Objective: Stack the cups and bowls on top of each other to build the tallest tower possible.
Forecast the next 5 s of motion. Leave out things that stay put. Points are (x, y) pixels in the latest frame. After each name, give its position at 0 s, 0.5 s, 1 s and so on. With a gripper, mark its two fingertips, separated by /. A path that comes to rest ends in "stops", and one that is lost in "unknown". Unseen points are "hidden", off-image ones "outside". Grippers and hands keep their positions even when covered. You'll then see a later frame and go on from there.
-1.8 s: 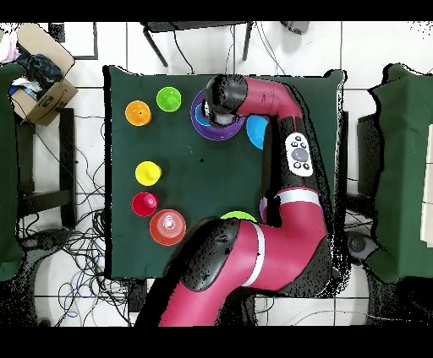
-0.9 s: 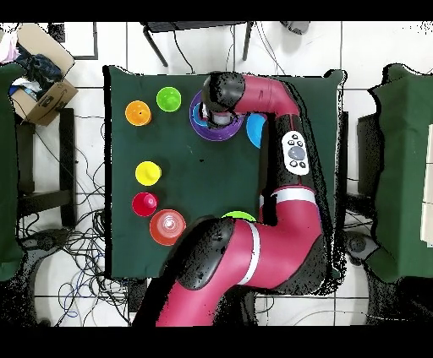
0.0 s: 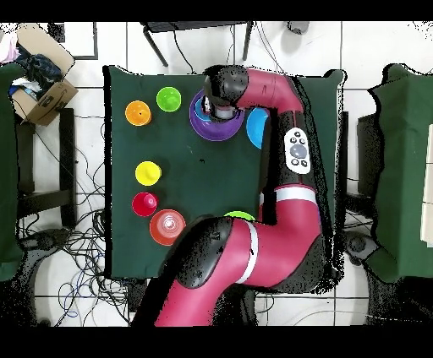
blue cup: (208, 107) (204, 101) (203, 96) (206, 92) (208, 93) (211, 94) (217, 93) (216, 97) (215, 106) (215, 110) (214, 114)
gripper: (217, 111)/(217, 111) (212, 109)/(212, 109) (215, 99)/(215, 99) (218, 95)/(218, 95) (219, 97)/(219, 97) (222, 98)/(222, 98) (228, 96)/(228, 96) (226, 100)/(226, 100) (224, 110)/(224, 110) (225, 113)/(225, 113) (223, 118)/(223, 118)

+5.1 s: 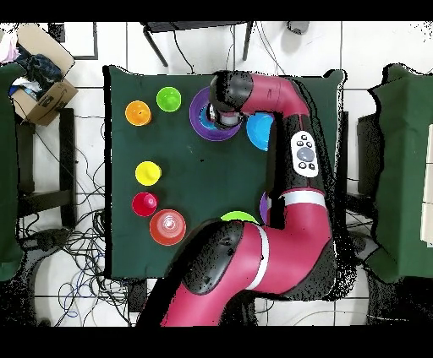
blue cup: (213, 116) (212, 120) (212, 119) (212, 118) (212, 118) (211, 117) (209, 113) (210, 108) (211, 103) stops
gripper: (222, 119)/(222, 119) (221, 122)/(221, 122) (221, 121)/(221, 121) (222, 119)/(222, 119) (222, 119)/(222, 119) (222, 118)/(222, 118) (220, 115)/(220, 115) (219, 111)/(219, 111) (221, 107)/(221, 107) (219, 102)/(219, 102) (220, 103)/(220, 103)

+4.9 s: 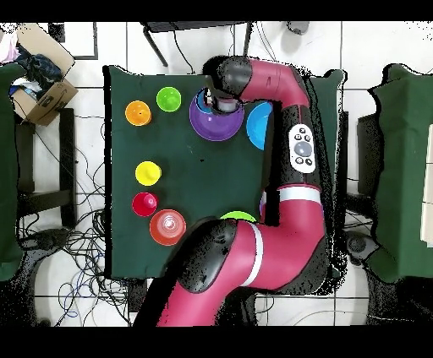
blue cup: (210, 101) (211, 107) (211, 109) stops
gripper: (220, 103)/(220, 103) (220, 108)/(220, 108) (220, 112)/(220, 112) (219, 111)/(221, 111) (214, 111)/(226, 111) (214, 108)/(227, 109) (217, 98)/(231, 99) (218, 95)/(232, 96) (219, 90)/(233, 91) (225, 82)/(240, 83) (230, 86)/(245, 88)

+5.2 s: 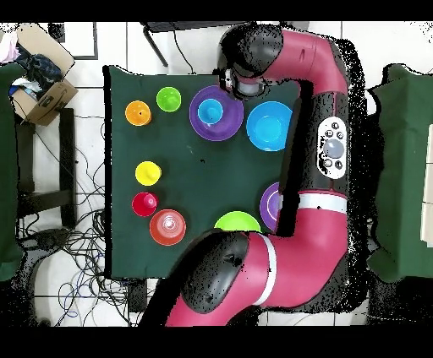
gripper: (233, 90)/(247, 91) (246, 94)/(260, 96) (249, 106)/(262, 105) (246, 111)/(259, 110) (243, 116)/(256, 114) (242, 122)/(254, 119) (246, 119)/(259, 115) (246, 126)/(258, 121) (249, 143)/(260, 138) (253, 137)/(264, 132) (248, 124)/(260, 119)

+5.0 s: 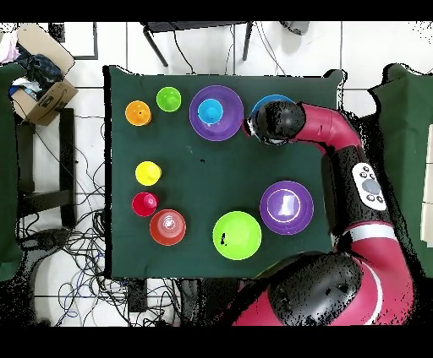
blue bowl: (275, 120) (275, 120) (275, 120) (275, 120) (275, 120) (273, 125) (275, 127) (283, 117) (285, 116) (284, 116) (279, 117)
gripper: (248, 124)/(260, 119) (247, 122)/(259, 117) (246, 125)/(257, 119) (248, 129)/(259, 124) (254, 134)/(265, 127) (252, 142)/(263, 135) (252, 144)/(262, 138) (264, 131)/(265, 131) (266, 132)/(267, 131) (267, 129)/(267, 128) (258, 129)/(258, 129)

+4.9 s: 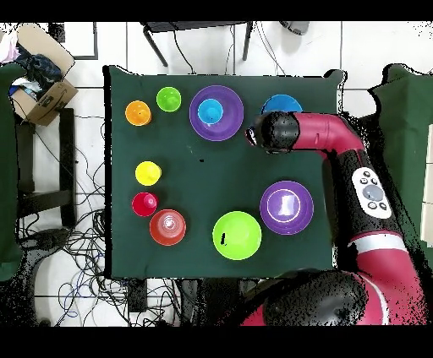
blue bowl: (282, 117) (267, 118) (257, 114) (249, 110) (232, 116) (214, 118) (199, 112) (192, 107) (189, 108) (197, 101) (198, 86)
gripper: (261, 128)/(261, 128) (243, 133)/(243, 133) (234, 127)/(234, 127) (233, 121)/(233, 121) (214, 129)/(214, 129) (196, 129)/(196, 129) (184, 120)/(184, 120) (165, 113)/(165, 113) (164, 118)/(164, 118) (174, 107)/(174, 107) (173, 90)/(173, 90)

